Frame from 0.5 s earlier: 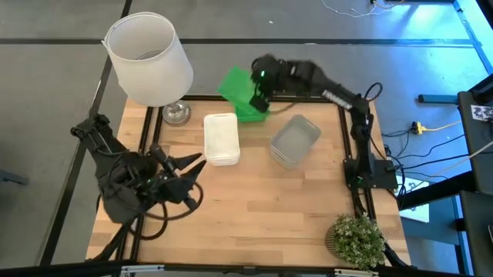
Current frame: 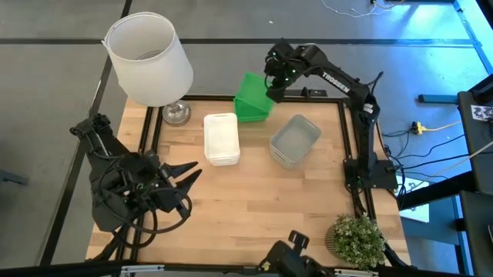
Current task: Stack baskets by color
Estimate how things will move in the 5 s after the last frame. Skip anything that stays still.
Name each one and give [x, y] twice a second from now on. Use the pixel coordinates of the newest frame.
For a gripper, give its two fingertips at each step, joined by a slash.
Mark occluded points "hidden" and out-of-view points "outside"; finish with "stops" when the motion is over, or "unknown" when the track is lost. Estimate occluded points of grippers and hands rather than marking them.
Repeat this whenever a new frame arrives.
green plastic basket: [255, 94] [256, 99] [256, 105] [256, 109] stops
robot's left gripper: [197, 162]/[201, 168] [199, 158]/[203, 164] [199, 158]/[203, 164] [199, 158]/[203, 164] [199, 158]/[203, 164] [196, 163]/[200, 169] [186, 167]/[186, 167] [186, 198]/[186, 198] [176, 206]/[176, 206] [180, 204]/[180, 204] [184, 183]/[184, 183]
robot's right gripper: [272, 88]/[273, 88] [268, 93]/[268, 93] [271, 100]/[271, 100] [268, 102]/[269, 99] [266, 99]/[268, 95] [264, 109]/[264, 109] [269, 138]/[269, 138] [295, 182]/[295, 182] [315, 206]/[315, 206] [326, 190]/[326, 190] [332, 172]/[332, 172]

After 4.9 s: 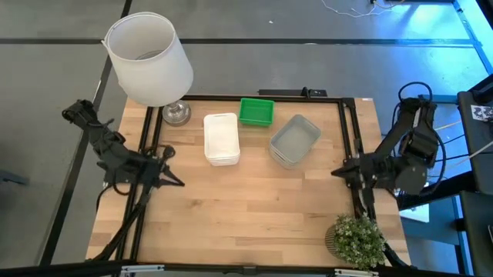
robot's left gripper: [185, 187]/[185, 187] [179, 173]/[179, 173] [172, 166]/[172, 166] [174, 168]/[174, 168] [178, 172]/[178, 172] [186, 180]/[186, 180] [190, 177]/[190, 177] [192, 170]/[192, 170] stops
robot's right gripper: [331, 176]/[331, 176] [337, 162]/[337, 162] [343, 151]/[343, 151] [342, 159]/[342, 159] [338, 174]/[338, 174] [327, 187]/[327, 187] [324, 190]/[324, 190] [326, 195]/[326, 195] [337, 210]/[337, 210] [344, 218]/[344, 218] [350, 223]/[350, 223]

